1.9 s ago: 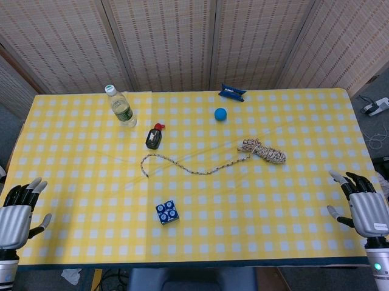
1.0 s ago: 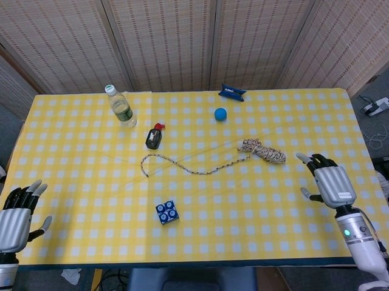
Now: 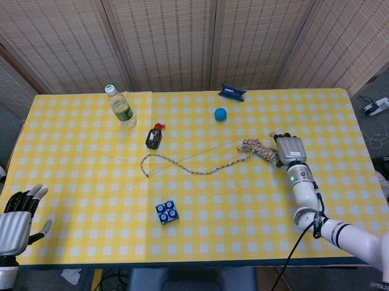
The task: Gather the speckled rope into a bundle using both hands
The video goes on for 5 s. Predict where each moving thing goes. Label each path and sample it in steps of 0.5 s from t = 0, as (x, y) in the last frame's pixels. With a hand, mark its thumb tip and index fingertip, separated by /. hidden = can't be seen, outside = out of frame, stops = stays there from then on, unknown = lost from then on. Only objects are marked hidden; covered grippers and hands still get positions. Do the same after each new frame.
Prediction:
speckled rope: (243, 155) (243, 155) (240, 157) (238, 159) (235, 161) (229, 161) stops
left robot hand: (50, 221)/(47, 189) (53, 221)/(51, 189) (53, 221)/(50, 190) (53, 222)/(50, 191) (53, 220)/(52, 189) (76, 200)/(79, 173) (102, 182)/(106, 162) (126, 174)/(129, 159) (139, 171)/(141, 156) (145, 170)/(146, 155) (143, 170)/(143, 156)
right robot hand: (275, 164)/(270, 135) (269, 164)/(266, 142) (263, 164)/(261, 146) (258, 165)/(257, 149) (254, 167)/(252, 151) (247, 167)/(244, 150) (243, 166)/(239, 149) stops

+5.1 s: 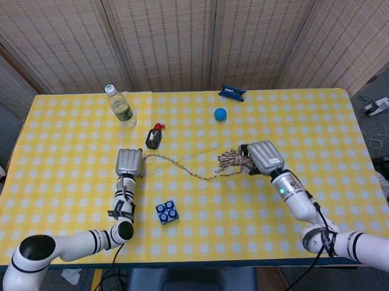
speckled rope: (226, 162) (228, 157) (230, 155) (231, 155) (232, 156) (233, 156) (233, 155) (220, 154) (194, 154) (174, 160) (165, 174)
left robot hand: (141, 170)/(142, 156) (138, 167)/(138, 155) (139, 165)/(140, 156) (141, 165)/(141, 157) (143, 165)/(143, 158) (142, 165)/(142, 157) (141, 163)/(141, 157) (128, 155)/(127, 151) (134, 162)/(134, 159) (160, 167)/(160, 163) (165, 153)/(165, 148)
right robot hand: (243, 167)/(239, 151) (245, 162)/(242, 147) (247, 160)/(245, 145) (248, 161)/(246, 145) (249, 161)/(247, 145) (250, 161)/(248, 145) (250, 161)/(248, 145) (238, 159)/(236, 142) (211, 157)/(208, 140) (185, 163)/(180, 146) (174, 178)/(168, 161)

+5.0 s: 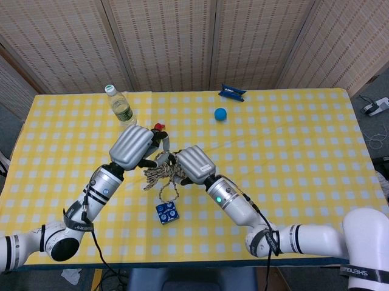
speckled rope: (165, 174) (166, 174) (176, 162) (182, 151) (183, 140) (178, 140) (174, 150) (169, 164) (168, 175) (176, 164) (182, 148)
left robot hand: (166, 154)/(167, 150) (146, 141)/(145, 137) (131, 151)/(129, 147) (117, 157)/(116, 153) (114, 157)/(113, 153) (130, 154)/(129, 150) (158, 158)/(158, 153) (169, 151)/(169, 147) (161, 142)/(160, 139) (139, 147)/(137, 143) (129, 154)/(128, 150)
right robot hand: (174, 177)/(168, 160) (175, 182)/(167, 163) (184, 170)/(178, 151) (190, 158)/(188, 138) (194, 146)/(194, 126) (189, 146)/(189, 127) (183, 157)/(178, 137) (175, 172)/(169, 152) (171, 182)/(167, 163) (181, 172)/(176, 151) (187, 157)/(185, 135)

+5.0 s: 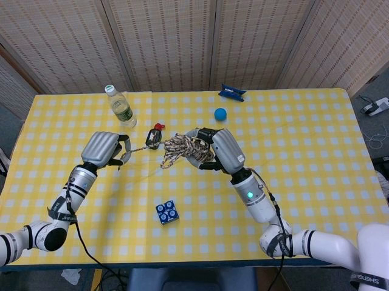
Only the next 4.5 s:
speckled rope: (182, 148) (180, 135) (172, 134) (162, 146) (159, 162) (162, 169) (165, 173) (174, 169) (195, 164) (210, 160)
left robot hand: (129, 154)/(128, 150) (136, 154)/(135, 150) (149, 159)/(149, 154) (162, 162)/(163, 157) (161, 158)/(162, 153) (157, 155)/(160, 149) (153, 153)/(159, 144) (132, 150)/(144, 121) (97, 159)/(101, 130) (69, 179)/(69, 149)
right robot hand: (187, 157)/(185, 135) (187, 144)/(189, 123) (179, 143)/(182, 123) (169, 154)/(169, 136) (166, 167)/(164, 149) (168, 176)/(161, 156) (170, 180)/(163, 159) (179, 176)/(173, 156) (199, 172)/(195, 150) (213, 168)/(210, 146)

